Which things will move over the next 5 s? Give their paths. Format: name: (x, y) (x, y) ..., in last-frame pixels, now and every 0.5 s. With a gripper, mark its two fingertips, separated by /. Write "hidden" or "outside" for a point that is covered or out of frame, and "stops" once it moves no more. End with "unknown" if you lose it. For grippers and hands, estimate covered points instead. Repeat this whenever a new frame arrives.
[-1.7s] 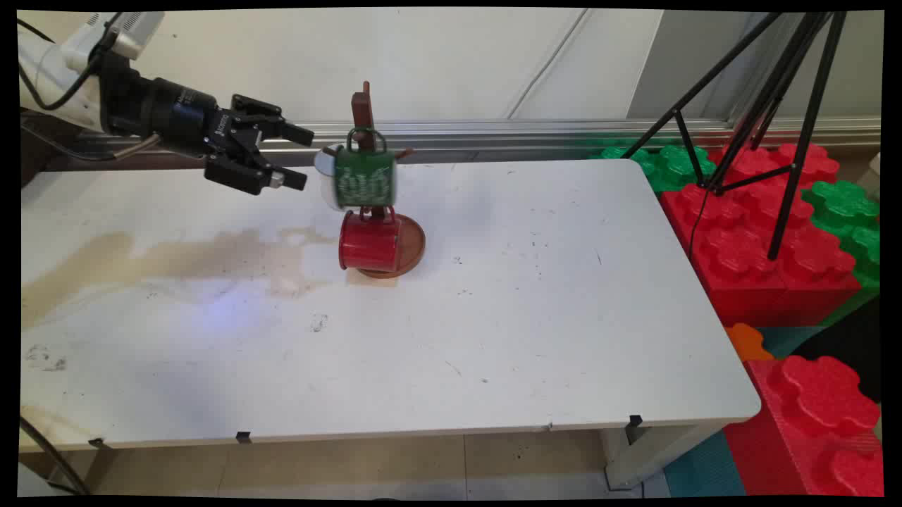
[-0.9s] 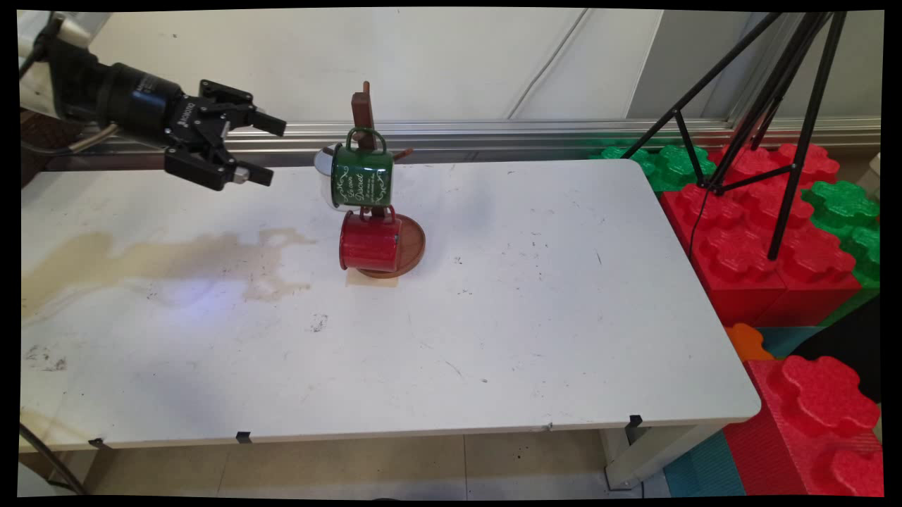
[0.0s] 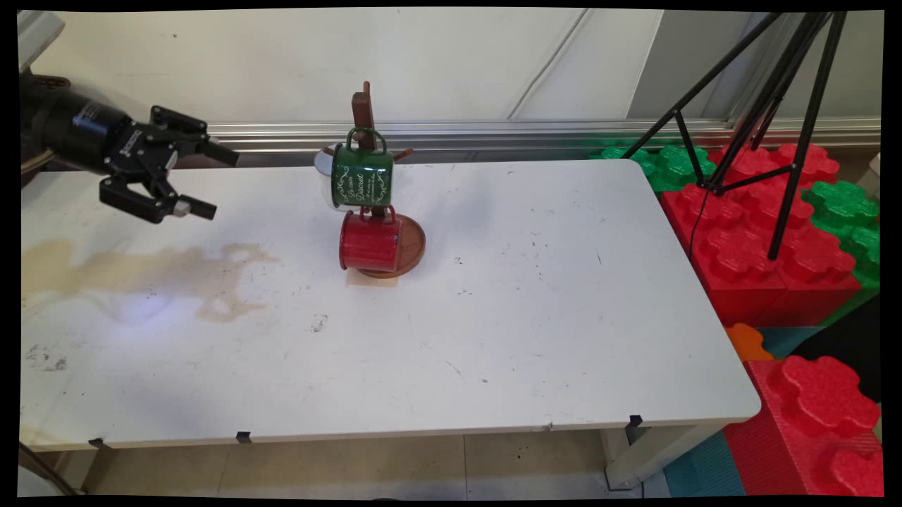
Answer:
black robot gripper: (237, 159)/(214, 213) (234, 179)/(213, 231) (236, 198)/(216, 250) (250, 217)/(232, 268) (262, 232)/(246, 281) (274, 238)/(261, 286) (297, 240)/(285, 286) (320, 242)/(310, 286) (340, 242)/(333, 284) (353, 235)/(349, 276) (363, 230)/(361, 270)

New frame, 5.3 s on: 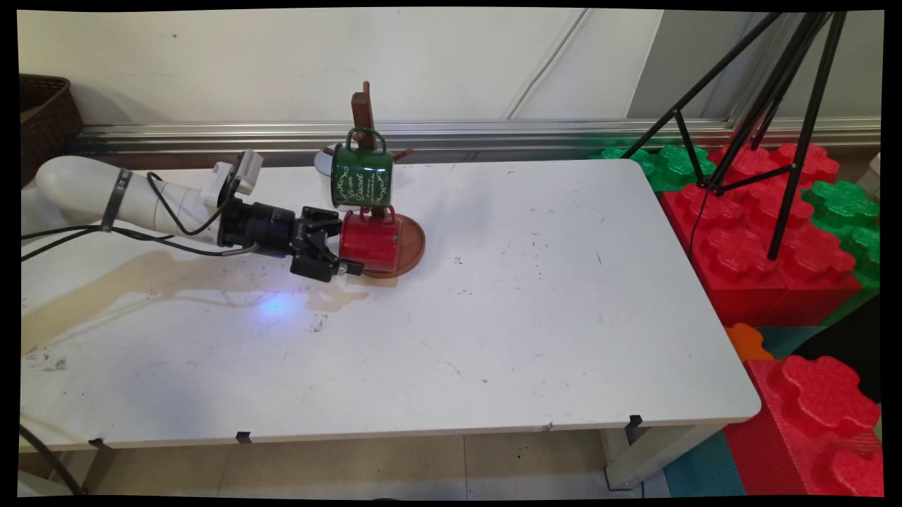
red mug: (369, 242) (369, 242) (369, 242) (369, 241) (367, 241) (364, 245) (361, 249) (344, 254) (318, 260) (283, 253) (253, 246)
black robot gripper: (365, 228)/(364, 268) (366, 231)/(364, 270) (368, 241)/(368, 268) (371, 250)/(371, 263) (370, 256)/(370, 262) (366, 261)/(366, 267) (362, 266)/(362, 273) (344, 272)/(344, 279) (317, 279)/(315, 286) (280, 275)/(277, 282) (248, 271)/(245, 278)

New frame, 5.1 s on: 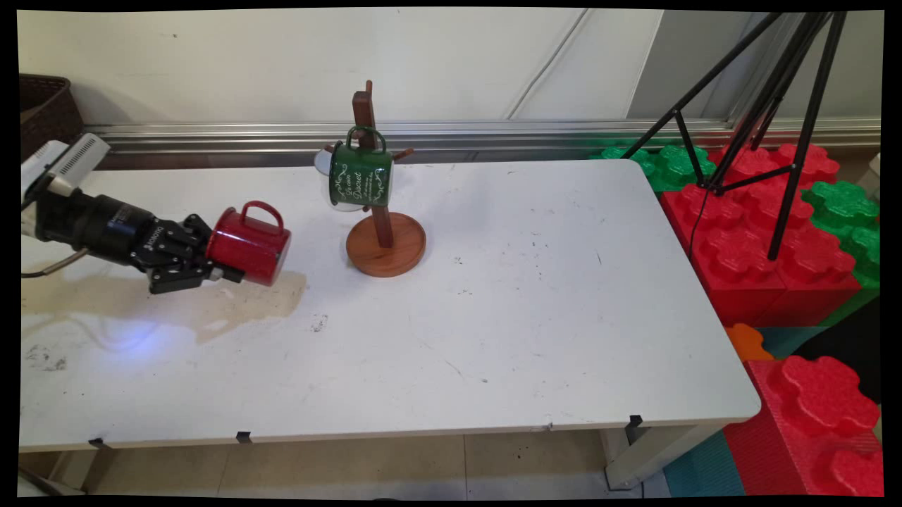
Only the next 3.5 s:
red mug: (249, 245) (229, 248) (214, 255) (207, 257) (200, 263) (199, 269) (202, 272) (206, 273)
black robot gripper: (244, 270)/(241, 277) (225, 273)/(221, 280) (207, 279)/(203, 286) (198, 281)/(194, 288) (192, 286)/(187, 293) (191, 290)/(186, 297) (194, 293)/(190, 300) (197, 294)/(193, 301)

